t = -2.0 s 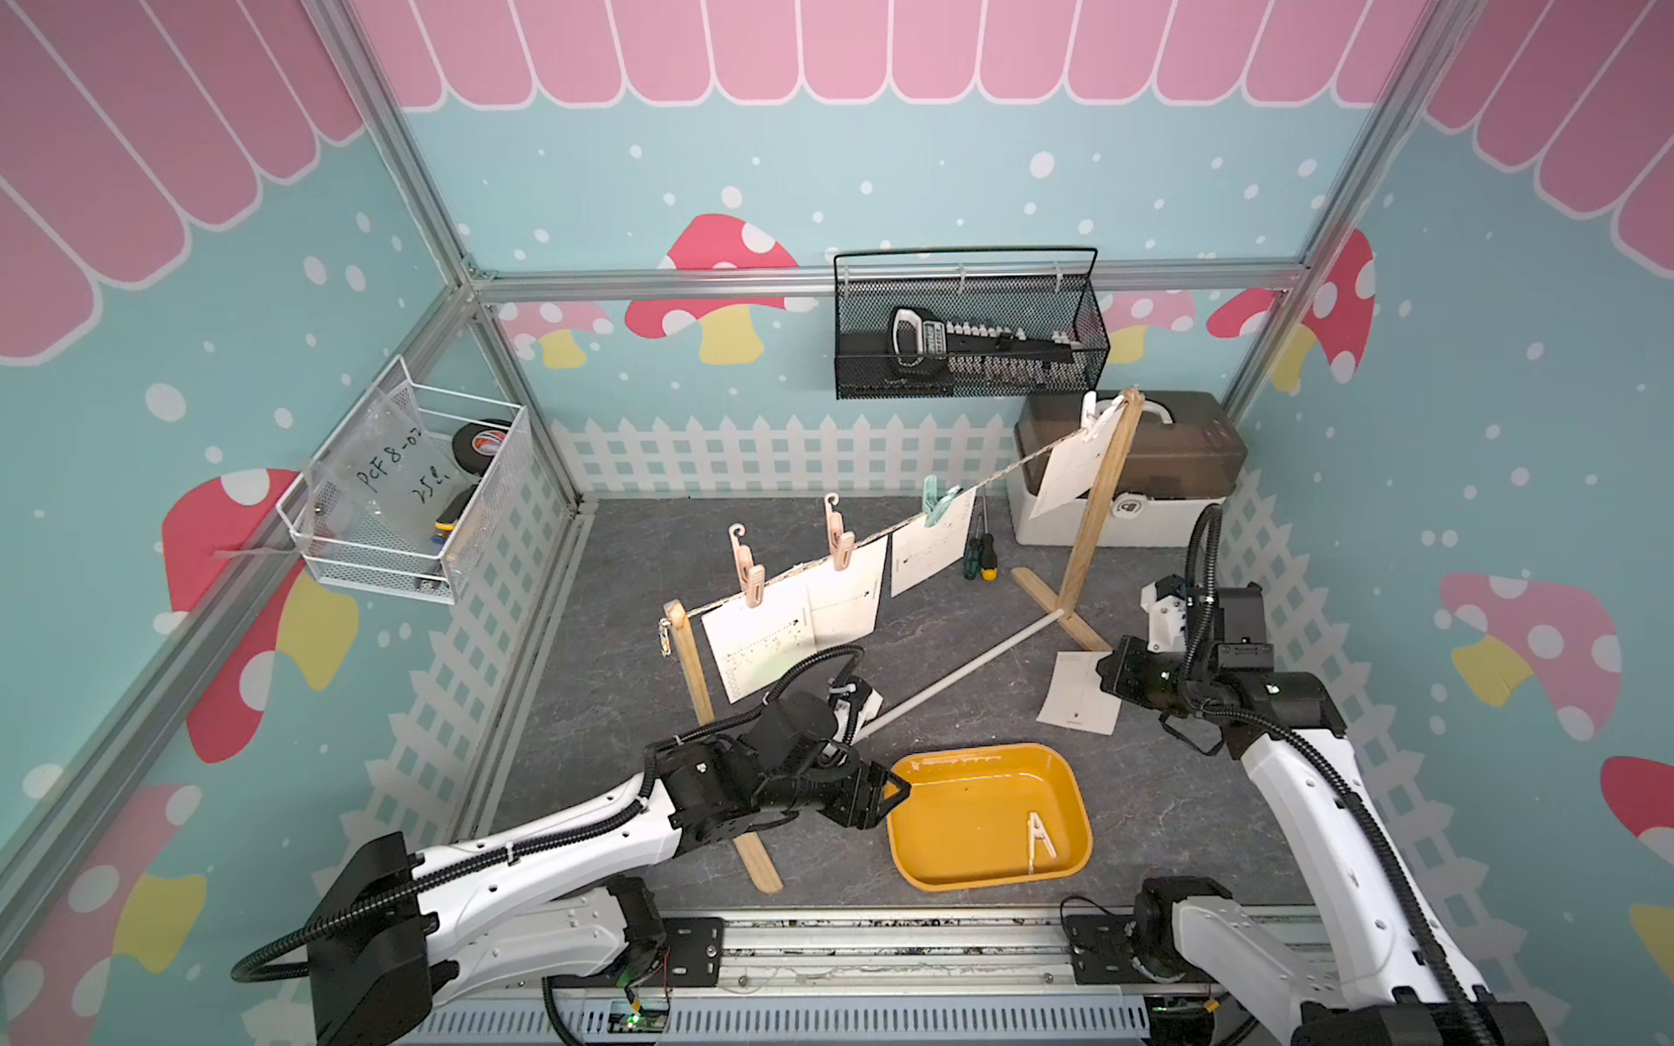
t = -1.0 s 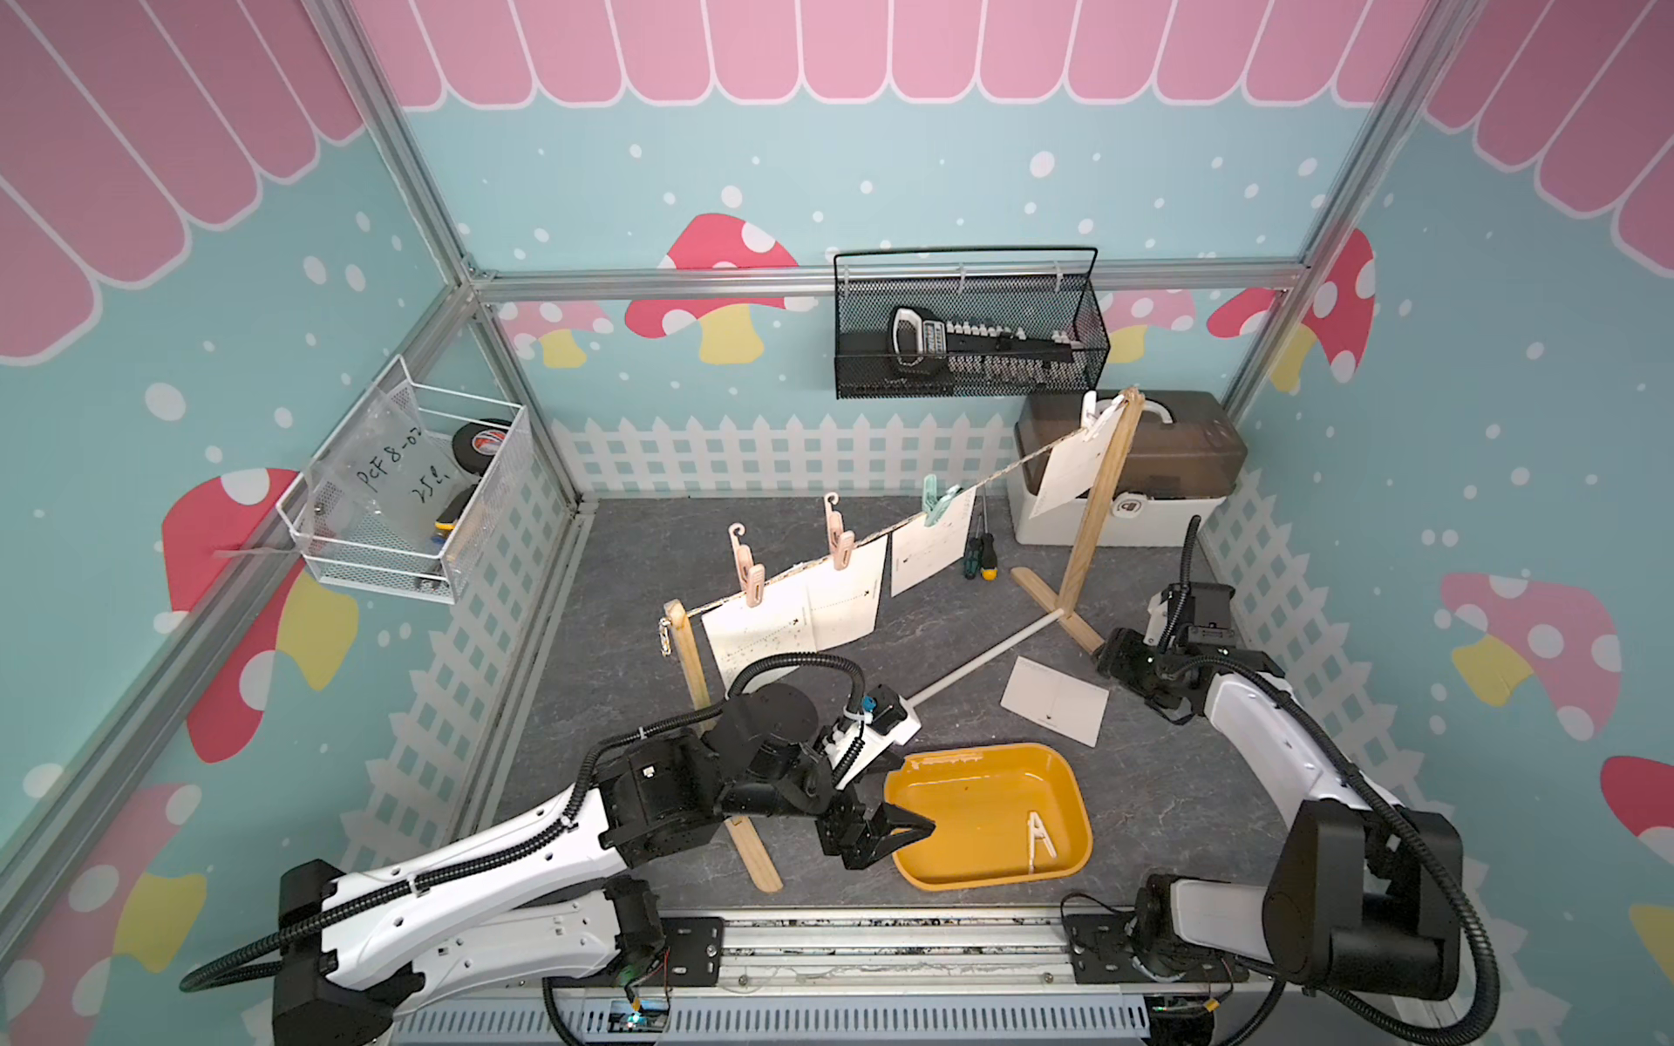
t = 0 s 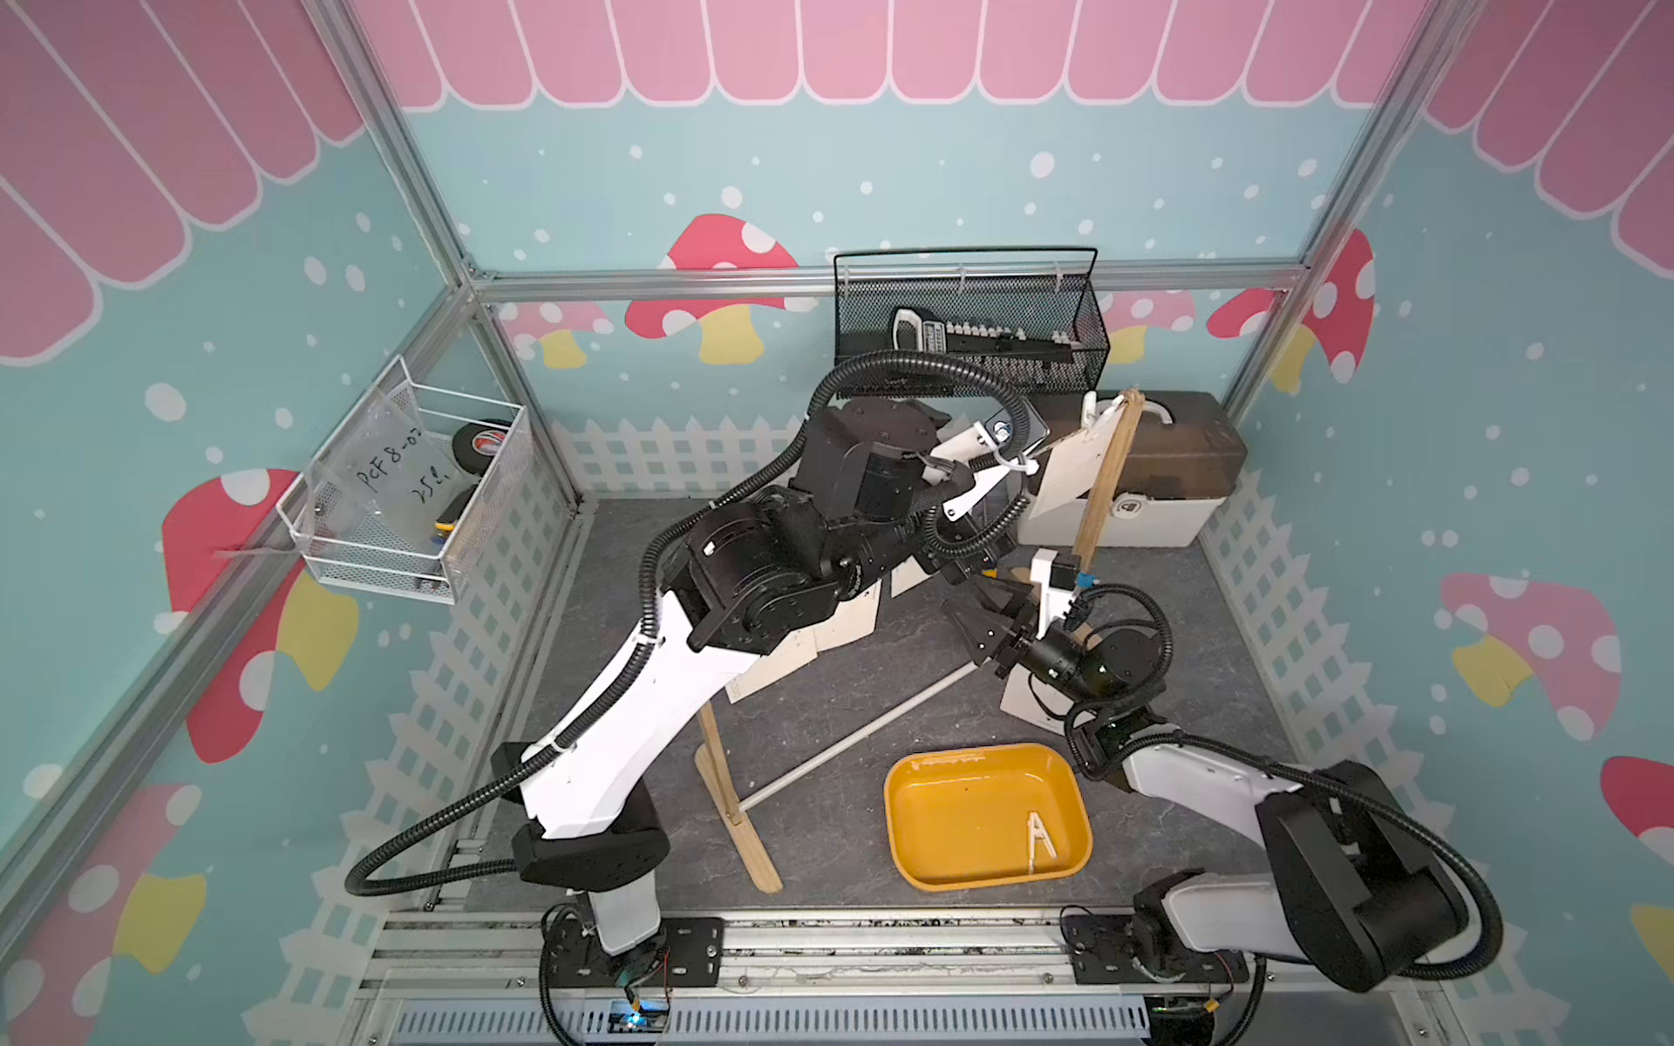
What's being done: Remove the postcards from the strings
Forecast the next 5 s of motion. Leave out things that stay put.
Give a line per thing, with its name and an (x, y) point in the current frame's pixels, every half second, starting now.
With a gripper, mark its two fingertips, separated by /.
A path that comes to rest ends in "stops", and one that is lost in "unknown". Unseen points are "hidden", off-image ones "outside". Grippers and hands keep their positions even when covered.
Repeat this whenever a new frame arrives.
robot's left gripper: (946, 421)/(1009, 508) (924, 428)/(981, 503) (915, 423)/(976, 499) (906, 412)/(968, 486) (918, 430)/(976, 503) (914, 438)/(968, 508) (930, 457)/(972, 513) (926, 463)/(965, 516) (938, 474)/(959, 504) (943, 477)/(956, 495) (947, 473)/(960, 490)
robot's right gripper: (946, 601)/(965, 578) (937, 587)/(950, 554) (935, 589)/(949, 558) (921, 586)/(935, 557) (925, 573)/(934, 550) (938, 575)/(941, 568) stops

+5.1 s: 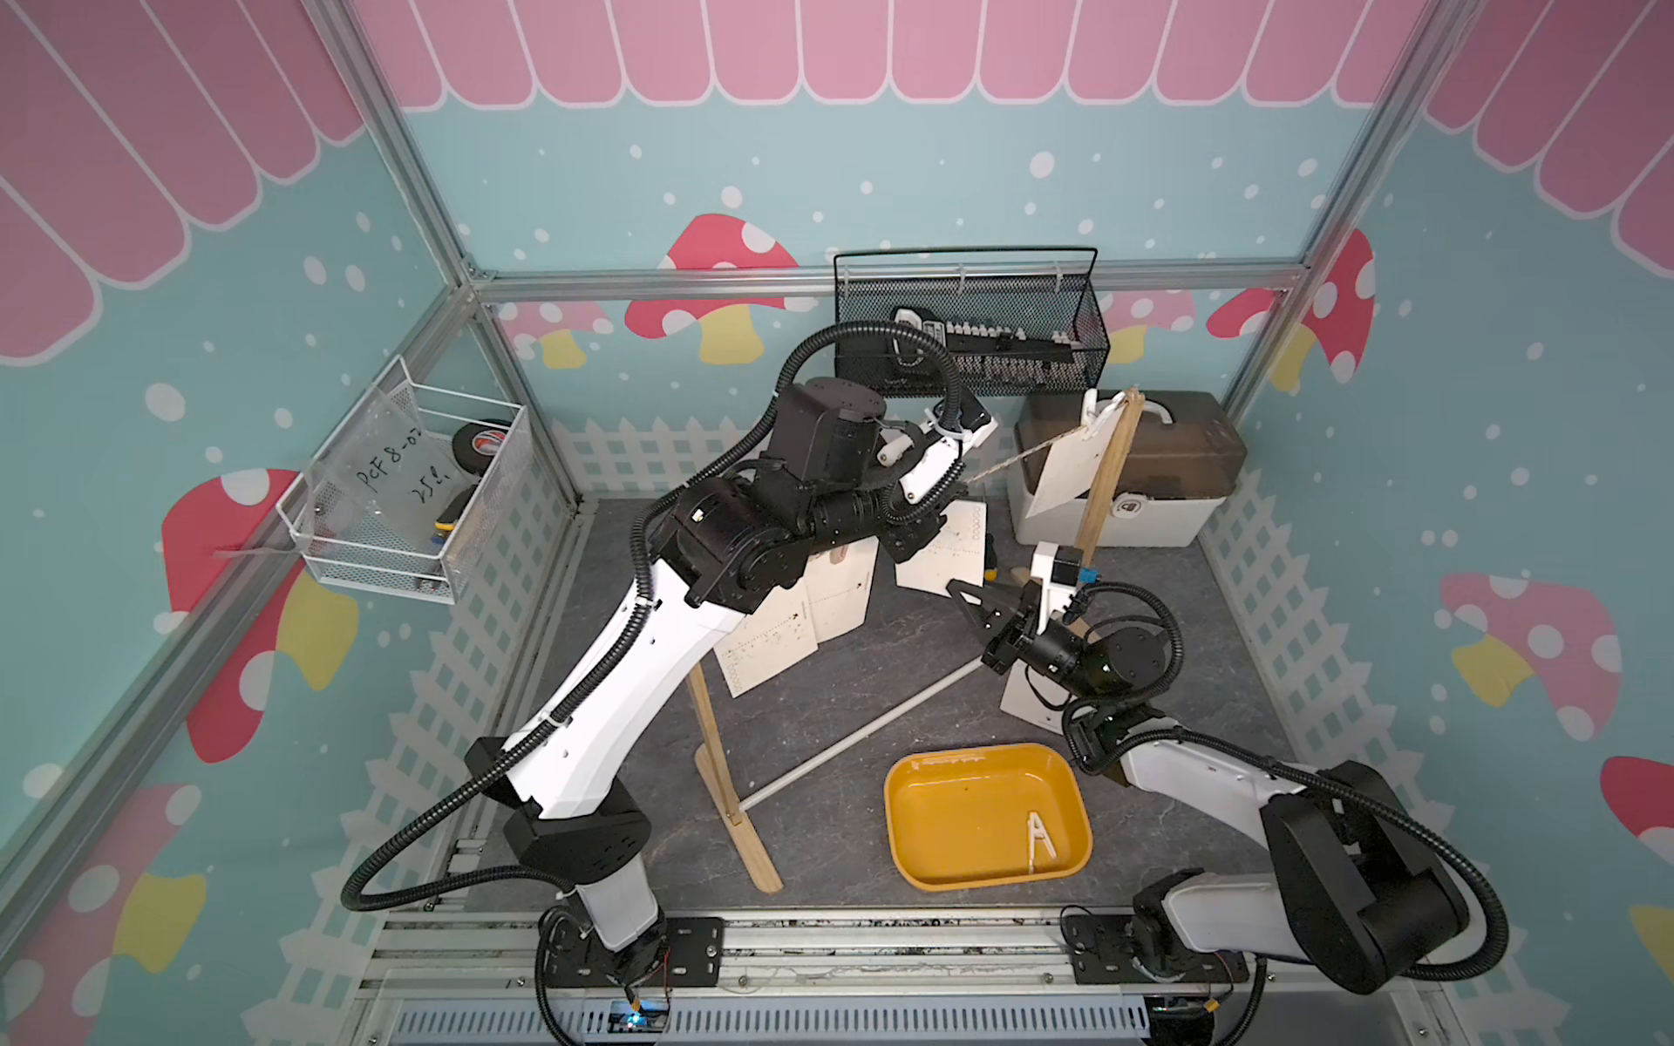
white postcard: (942, 547) (998, 591) (1055, 635) (1112, 680) (1107, 691) (1103, 702) stops
teal clothespin: hidden hidden hidden (944, 505) (941, 511) (938, 518) (936, 520) (932, 517) (936, 529) (945, 553) (954, 576)
robot's left gripper: (947, 470)/(960, 488) (945, 465)/(959, 483) (935, 458)/(973, 513) (910, 442)/(967, 524) (906, 438)/(965, 521) (887, 419)/(954, 503) (849, 425)/(925, 511) (791, 469)/(866, 563) (810, 475)/(881, 567) stops
robot's right gripper: (951, 582)/(951, 581) (976, 598)/(977, 597) (1036, 676)/(1037, 676) (1096, 705)/(1098, 706) (1099, 719)/(1125, 747) (1098, 602)/(1130, 612) (1010, 530)/(1028, 500) (935, 543)/(933, 498) (902, 538)/(897, 511) (900, 534)/(897, 523) (911, 565)/(912, 554)

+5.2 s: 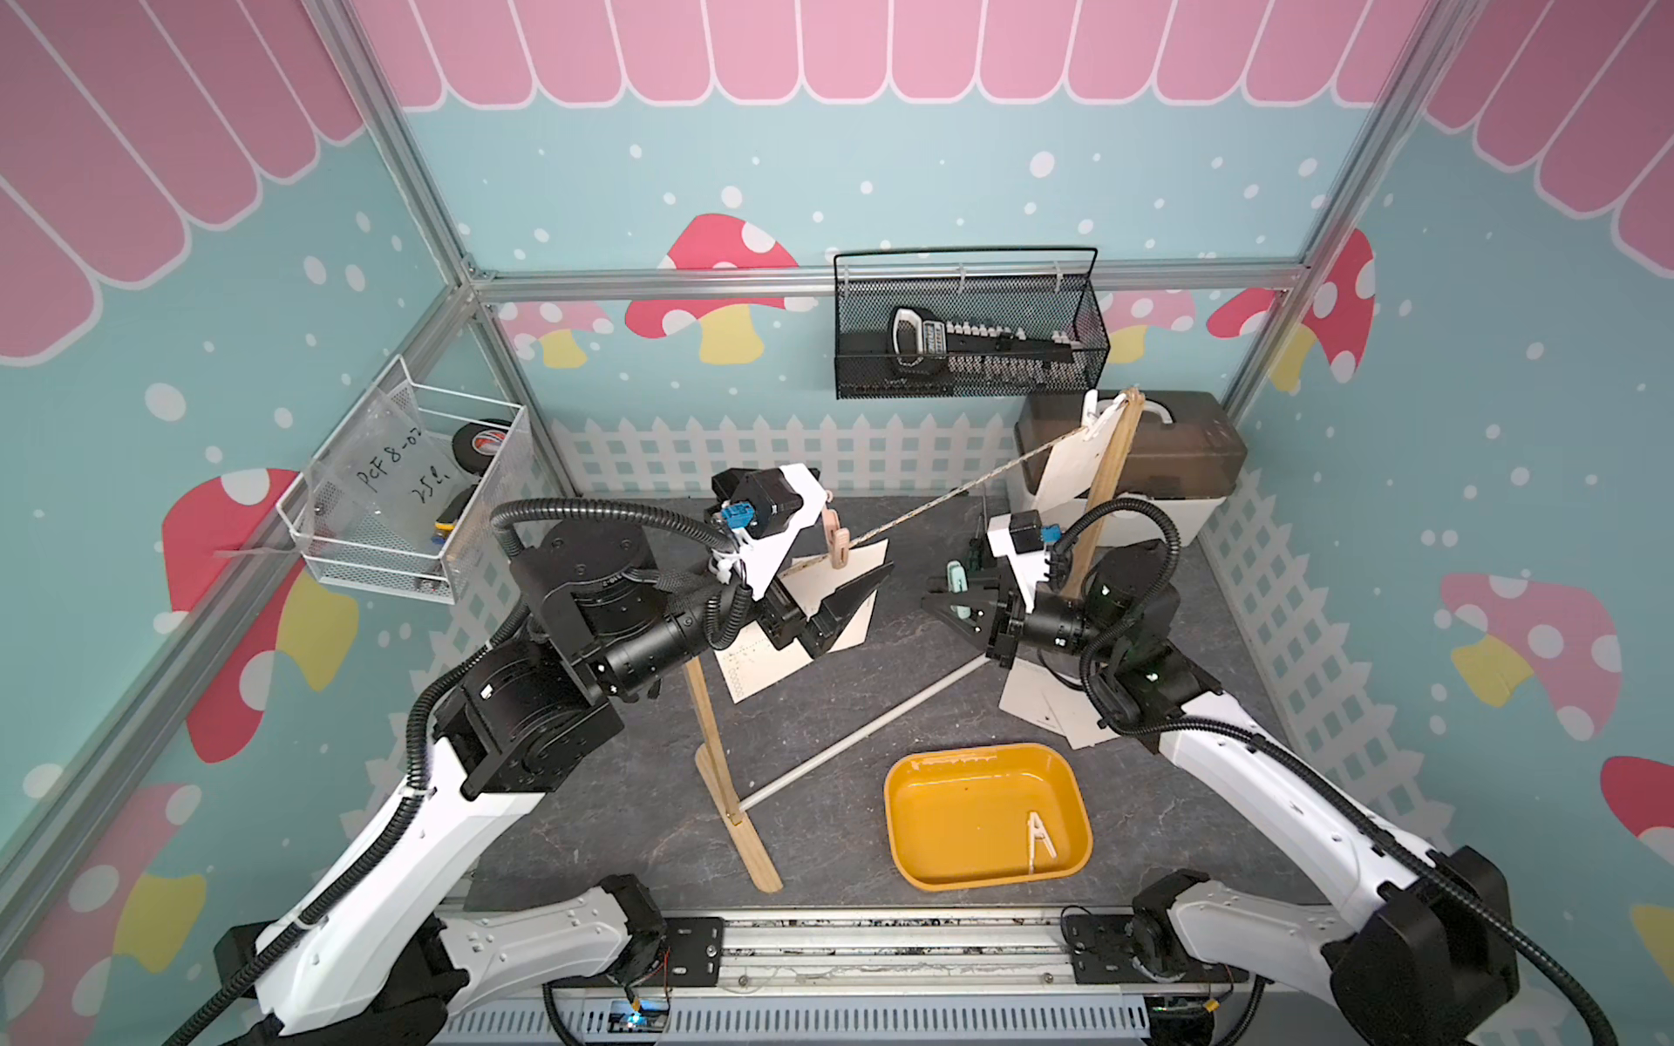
teal clothespin: (957, 586) (970, 724) (981, 761) (964, 781) (955, 792) stops
robot's left gripper: (821, 477)/(890, 567) (848, 464)/(916, 550) (861, 405)/(930, 474) (849, 407)/(919, 475) (832, 437)/(899, 506) (806, 458)/(871, 525) (822, 476)/(874, 531) (824, 481)/(868, 529) (826, 484)/(869, 531) (830, 491)/(869, 534) (835, 501)/(868, 538)
robot's right gripper: (923, 600)/(926, 590) (947, 739)/(955, 732) (964, 777)/(974, 771) (955, 773)/(980, 745) (907, 693)/(927, 652) (887, 678)/(905, 635) (885, 664)/(904, 621) (878, 637)/(902, 598) (869, 625)/(892, 581) (852, 606)/(869, 563) (850, 596)/(852, 586)

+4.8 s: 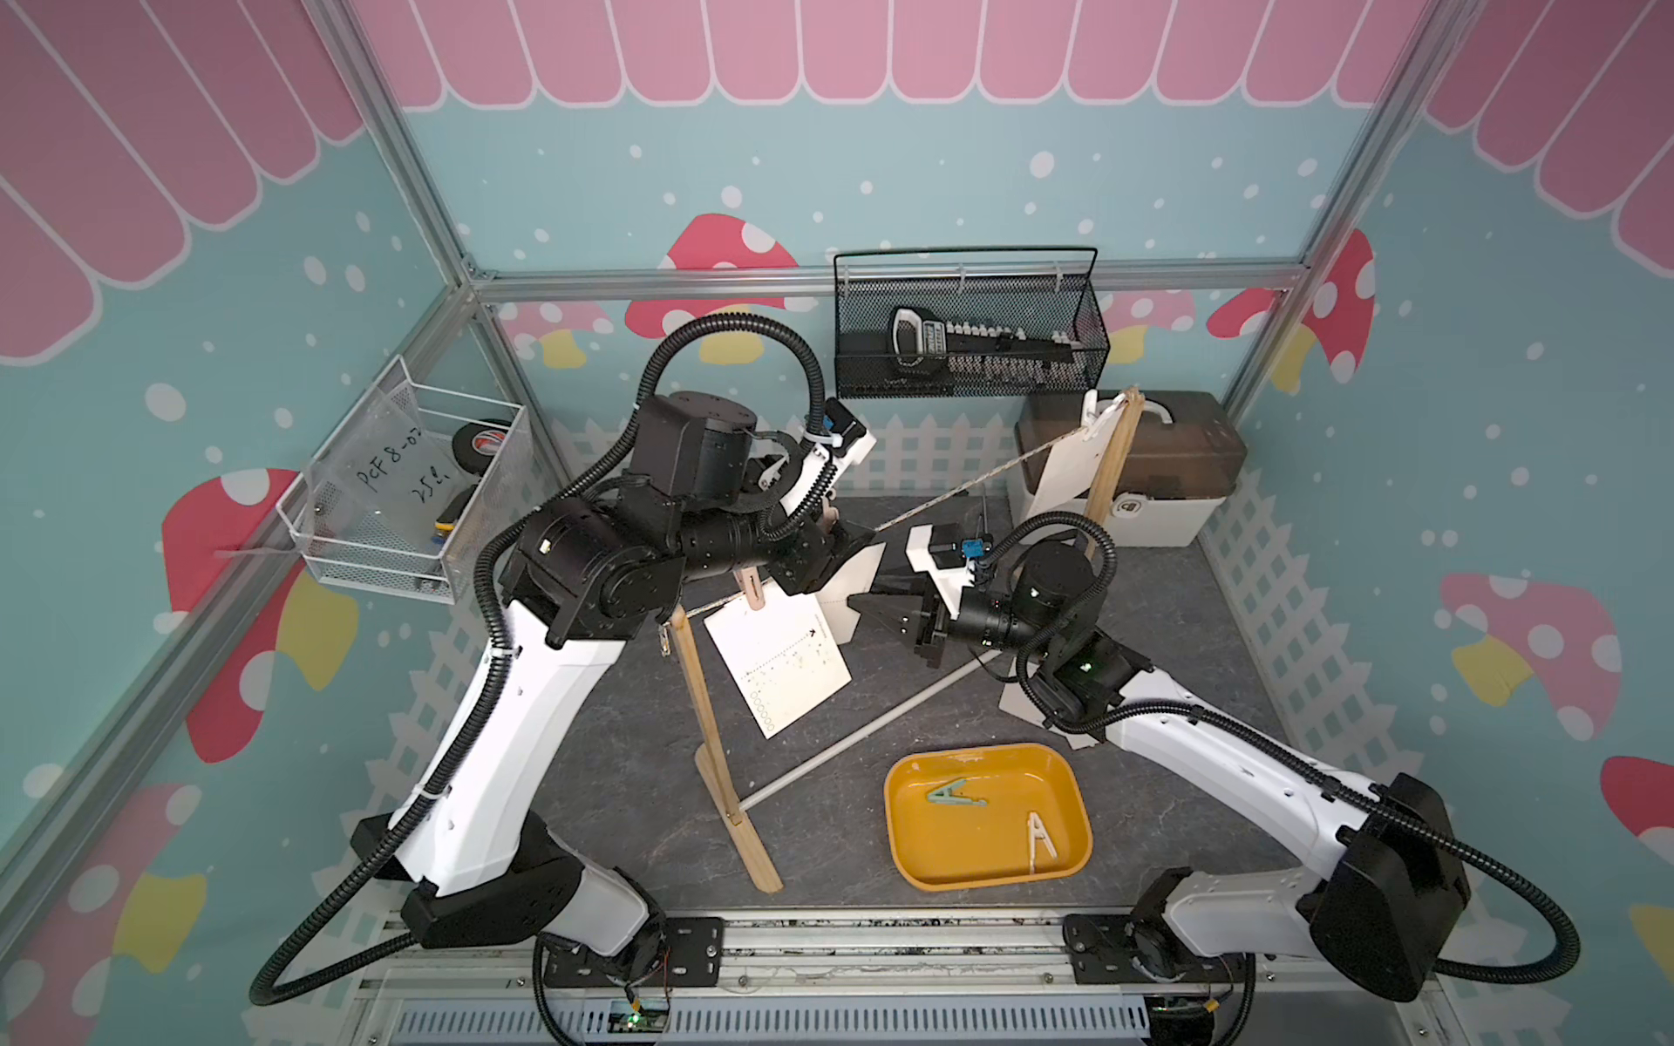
white postcard: (845, 591) (848, 625) (850, 658) (853, 685) (853, 685) (853, 685) (853, 685) (853, 685) (850, 684) (841, 681) (836, 670)
pink clothespin: (832, 526) hidden hidden hidden (829, 528) hidden (839, 569) stops
robot's left gripper: (832, 494)/(870, 536) (835, 503)/(864, 535) (841, 511)/(856, 527) (843, 509)/(857, 524) (826, 484)/(881, 544) (802, 458)/(870, 532) (753, 469)/(829, 553) (686, 492)/(771, 582) (687, 509)/(772, 589) (666, 529)/(753, 604) (676, 543)/(761, 615)
robot's right gripper: (849, 600)/(854, 583) (850, 594)/(852, 586) (848, 593)/(850, 586) (849, 588)/(852, 581) (904, 620)/(920, 602) (920, 660)/(944, 647) (903, 639)/(931, 637) (886, 660)/(916, 662) (874, 669)/(895, 670) (870, 669)/(876, 670) (871, 649)/(872, 649)

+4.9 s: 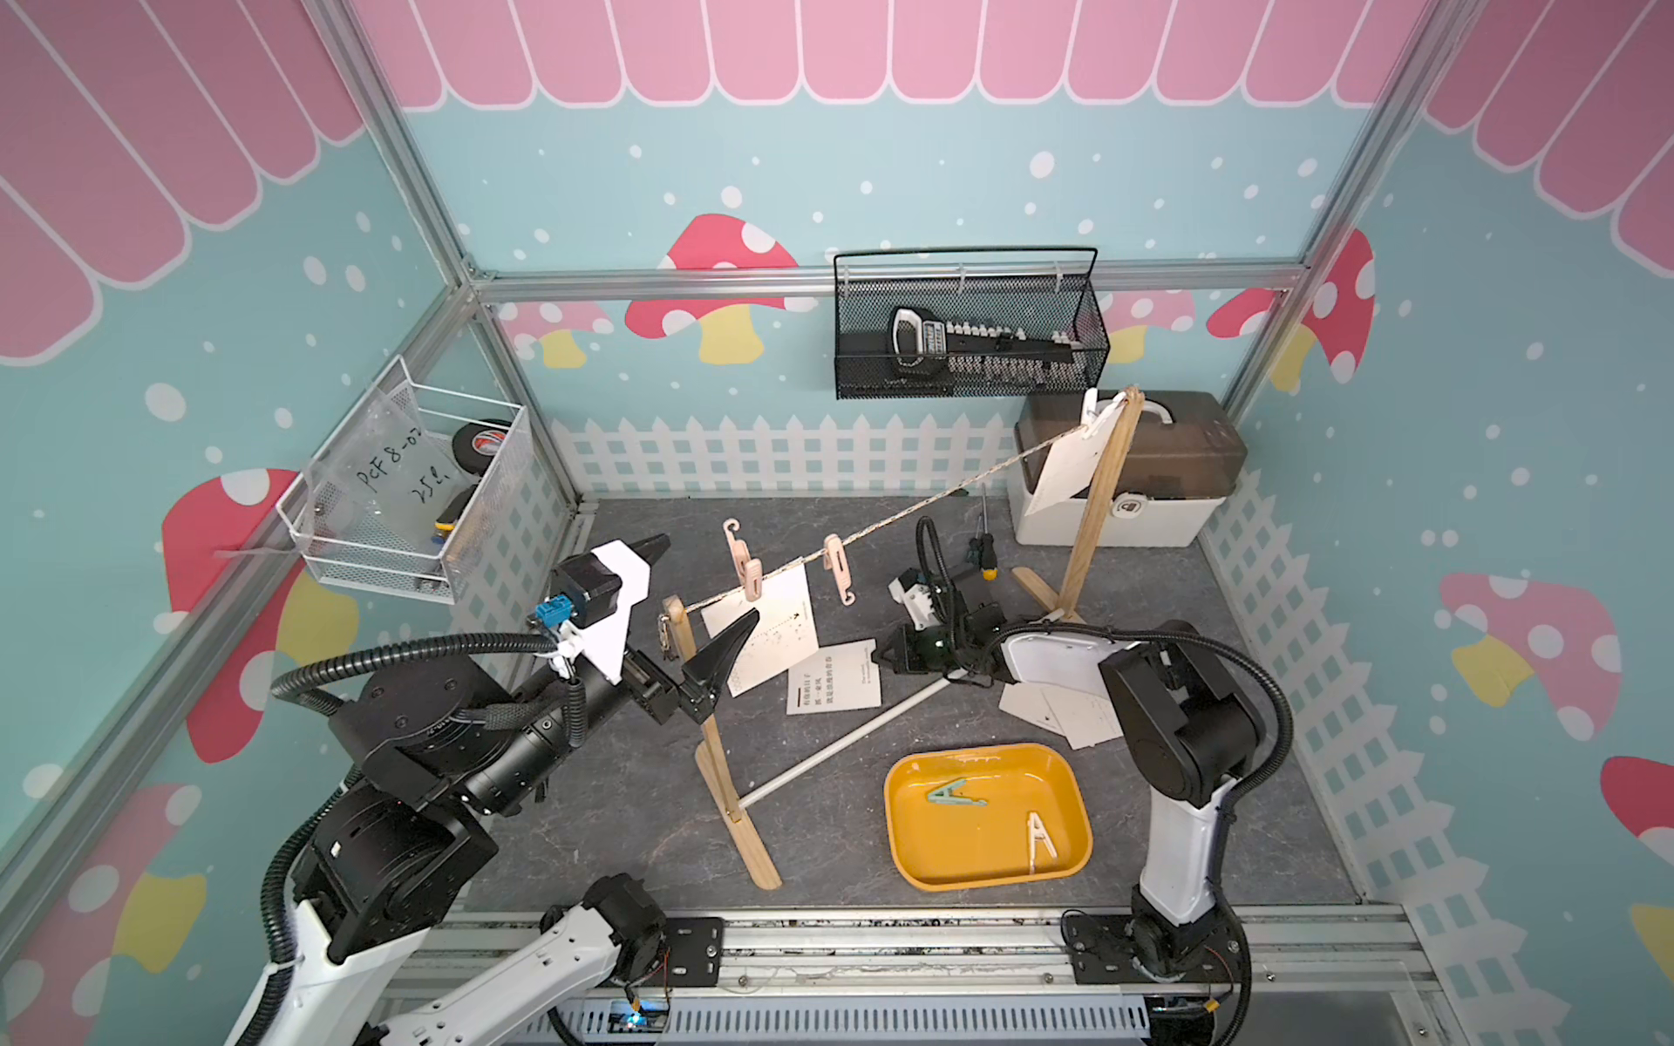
white postcard: (832, 677) (901, 669) (1026, 676) (1101, 684) (1082, 705) (1088, 727) stops
robot's left gripper: (674, 540)/(759, 613) (696, 542)/(778, 614) (709, 546)/(788, 621) (727, 555)/(802, 631) (718, 555)/(794, 633) (721, 554)/(797, 631) (701, 582)/(774, 666) (650, 579)/(734, 656) (668, 574)/(750, 649) (676, 570)/(757, 644) (685, 568)/(765, 641)
robot's right gripper: (872, 656)/(872, 656) (918, 651)/(920, 651) (1047, 659)/(1048, 659) (1144, 664)/(1146, 663) (1092, 689)/(1101, 686) (1022, 648)/(1046, 640) (932, 590)/(952, 542) (870, 598)/(867, 534) (830, 589)/(825, 529) (820, 572)/(816, 546) (820, 573)/(818, 560)

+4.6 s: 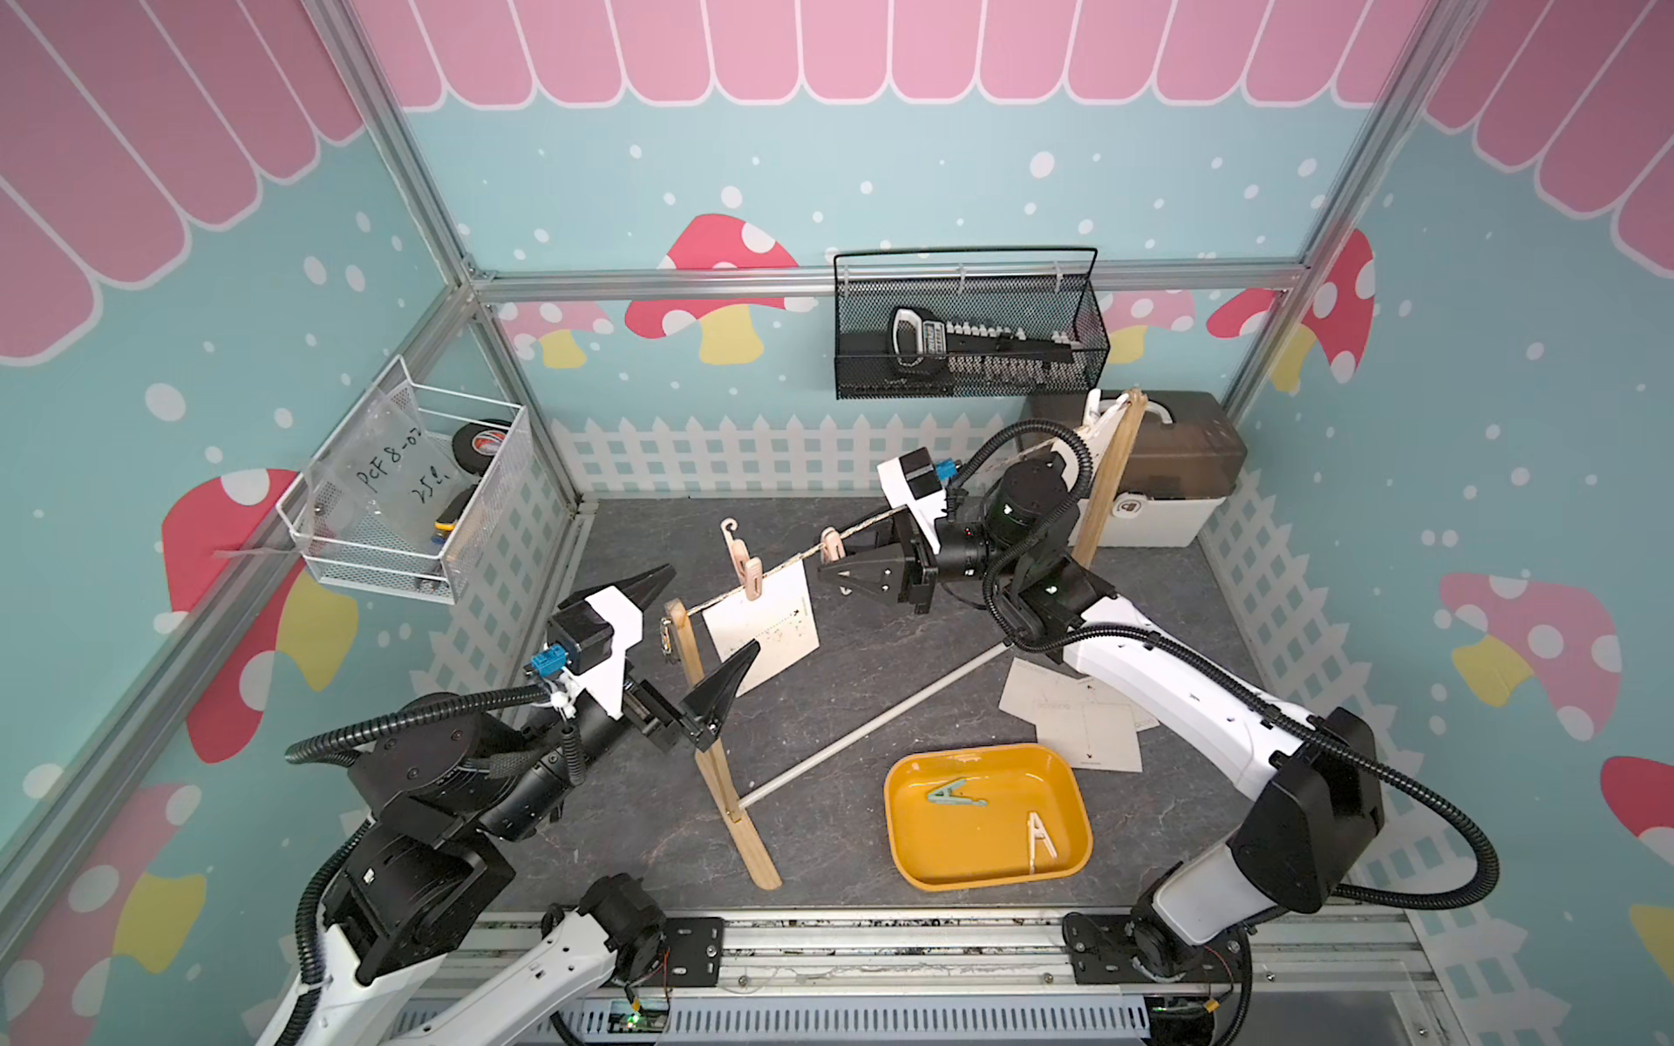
pink clothespin: (832, 552) (840, 574) (859, 604) (932, 697) (959, 820) (965, 834) stops
robot's left gripper: (680, 569)/(760, 643) (685, 568)/(765, 641) (695, 566)/(773, 640) (712, 539)/(790, 617) (729, 505)/(809, 581) (735, 503)/(812, 573) (721, 498)/(784, 552) (736, 507)/(787, 553) (731, 520)/(782, 568) stops
robot's right gripper: (819, 571)/(816, 549) (821, 579)/(820, 566) (852, 613)/(853, 605) (937, 704)/(940, 697) (958, 803)/(984, 782) (894, 696)/(911, 658) (849, 667)/(855, 622) (846, 658)/(852, 605) (811, 627)/(816, 579) (796, 621)/(793, 599) (795, 613)/(795, 612)

